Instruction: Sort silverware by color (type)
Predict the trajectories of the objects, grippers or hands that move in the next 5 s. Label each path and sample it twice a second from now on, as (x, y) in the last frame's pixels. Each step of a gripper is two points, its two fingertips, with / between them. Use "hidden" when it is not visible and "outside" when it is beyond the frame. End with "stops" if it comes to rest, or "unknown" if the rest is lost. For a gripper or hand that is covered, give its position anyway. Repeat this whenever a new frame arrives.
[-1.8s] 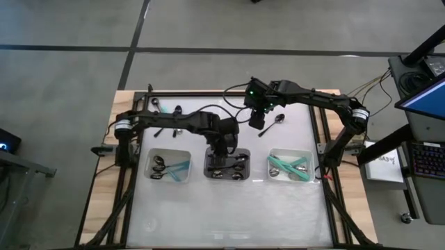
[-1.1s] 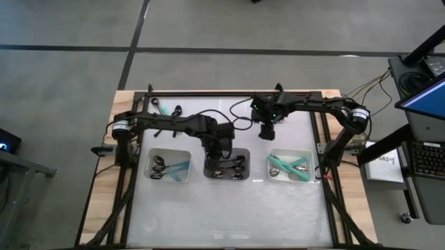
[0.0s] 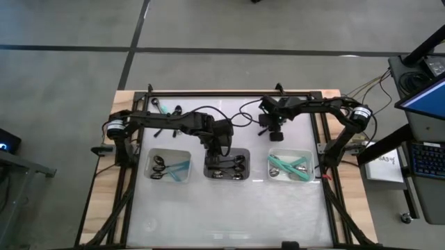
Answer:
black spoon: (272, 125) (272, 126) (261, 114) (251, 109) (241, 115) (239, 117) (239, 117) (238, 117) (236, 119) (235, 119) (232, 117)
robot's left gripper: (219, 151)/(219, 154) (218, 152)/(218, 154) (216, 148)/(217, 150) (227, 139)/(227, 142) (218, 139)/(218, 142) (229, 131)/(230, 133) (220, 123)/(221, 126) (223, 120)/(225, 123) (223, 112)/(227, 117) (225, 113)/(227, 116) (226, 114)/(226, 114)
robot's right gripper: (269, 127)/(269, 124) (268, 123)/(268, 123) (263, 115)/(263, 115) (244, 108)/(244, 108) (233, 115)/(233, 115) (235, 116)/(235, 116) (235, 114)/(235, 114) (235, 115)/(235, 115) (232, 119)/(232, 119) stops

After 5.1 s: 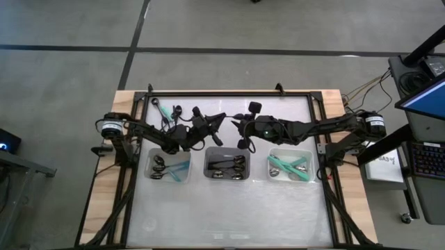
black spoon: (232, 117) (233, 130) (233, 142) (231, 150) (229, 157) stops
robot's left gripper: (226, 114)/(226, 114) (226, 115)/(226, 115) (226, 135)/(226, 135) (226, 146)/(226, 146) (230, 152)/(230, 153) (235, 140)/(234, 144) (194, 118)/(196, 119) (168, 119)/(171, 119) (172, 116)/(175, 116) (170, 114)/(173, 114) (169, 114)/(172, 114)
robot's right gripper: (232, 119)/(232, 117) (242, 105)/(245, 100) (260, 95)/(264, 90) (257, 99)/(261, 94) (256, 100)/(259, 95) (256, 100)/(259, 95) (256, 100)/(260, 96) (256, 100)/(260, 95) (260, 95)/(264, 91) (261, 95)/(265, 91) (258, 97)/(261, 93)

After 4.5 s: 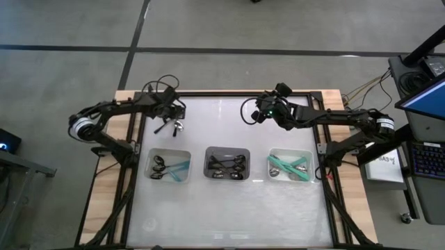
green-handled silver spoon: (170, 116) (170, 115) (170, 114) (169, 114) (168, 117) (170, 114) (183, 108) (202, 106) (213, 107) (219, 108) (221, 109)
robot's left gripper: (170, 114)/(173, 114) (169, 114)/(172, 114) (170, 114)/(173, 113) (169, 115)/(172, 115) (168, 119)/(171, 119) (169, 119)/(170, 119) (180, 104)/(181, 104) (207, 106)/(208, 107) (215, 106)/(216, 106) stops
robot's right gripper: (261, 95)/(265, 91) (258, 97)/(261, 93) (257, 98)/(261, 93) (259, 99)/(262, 95) (259, 99)/(262, 95) (259, 99)/(262, 95) (256, 102)/(259, 98) (240, 100)/(243, 97) (228, 99)/(230, 98) (222, 98)/(224, 96) (222, 99)/(225, 98)

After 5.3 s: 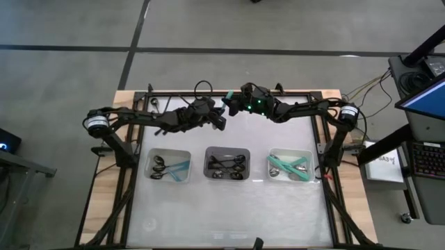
green-handled silver spoon: (222, 109) (236, 108) (249, 107) (265, 113) (286, 146) (287, 163) stops
black spoon: (168, 123) (168, 123) (168, 123) (168, 123) (168, 123) (168, 123) (168, 123) (168, 123) (168, 123) (170, 122) (181, 117)
robot's left gripper: (223, 109)/(224, 109) (222, 108)/(223, 108) (226, 114)/(228, 116) (225, 114)/(227, 116) (219, 110)/(221, 113) (211, 111)/(213, 114) (184, 119)/(187, 121) (170, 119)/(173, 121) (167, 120)/(170, 123) (168, 123)/(169, 124) (172, 117)/(172, 117)
robot's right gripper: (222, 97)/(225, 96) (223, 98)/(223, 97) (232, 88)/(232, 88) (257, 107)/(258, 106) (277, 144)/(278, 143) (283, 154)/(285, 150) (272, 142)/(275, 134) (267, 130)/(270, 122) (266, 123)/(270, 116) stops

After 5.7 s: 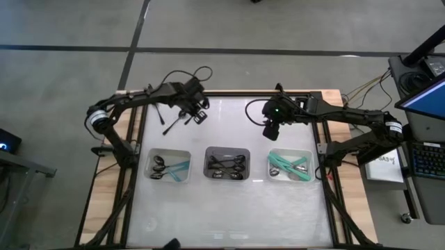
black spoon: (196, 111) (211, 130) (225, 149) (225, 161) (221, 164) stops
black spoon: (175, 122) (175, 122) (175, 122) (175, 122) (175, 122) (175, 122) (175, 122) (175, 122) (175, 122) (179, 118) (196, 120)
robot's left gripper: (198, 111)/(198, 111) (223, 130)/(223, 130) (229, 148)/(229, 148) (225, 159)/(225, 159) (223, 159)/(223, 162) (213, 143)/(214, 146) (190, 123)/(191, 125) (175, 119)/(177, 121) (175, 122)/(177, 124) (178, 119)/(178, 119) (199, 116)/(199, 116)

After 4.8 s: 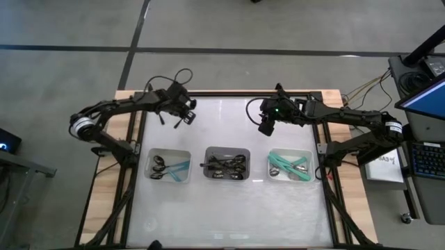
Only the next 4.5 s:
black spoon: (186, 113) (211, 130) (224, 143) (227, 154) (230, 162) stops
robot's left gripper: (187, 113)/(187, 113) (216, 127)/(216, 127) (229, 145)/(229, 145) (228, 160)/(228, 160) (222, 155)/(223, 158) (193, 127)/(195, 129) (159, 112)/(161, 112) (161, 114)/(163, 114) (160, 120)/(162, 120) (163, 120)/(163, 120)
robot's right gripper: (260, 114)/(263, 106) (259, 113)/(263, 106) (259, 113)/(263, 106) (260, 114)/(264, 108) (261, 116)/(265, 109) (265, 122)/(268, 115) stops

